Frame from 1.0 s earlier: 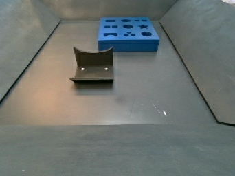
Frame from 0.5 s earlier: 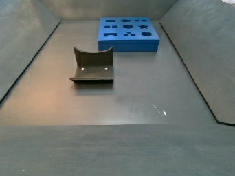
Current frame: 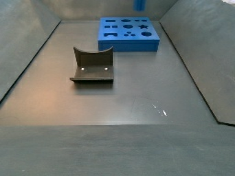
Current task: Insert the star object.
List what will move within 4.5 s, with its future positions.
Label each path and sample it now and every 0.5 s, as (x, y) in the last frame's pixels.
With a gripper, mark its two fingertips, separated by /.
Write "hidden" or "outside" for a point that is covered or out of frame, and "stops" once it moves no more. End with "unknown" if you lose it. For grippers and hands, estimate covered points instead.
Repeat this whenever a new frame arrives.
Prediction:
blue star peg: (140, 1) (147, 11) (146, 12) (145, 13) (144, 15) (144, 17) (145, 19) (145, 22) stops
robot gripper: outside outside outside outside (141, 1)/(153, 4) (141, 4)/(152, 7) (141, 7)/(152, 11) (141, 11)/(152, 14) (142, 12)/(152, 16) (142, 13)/(152, 17)

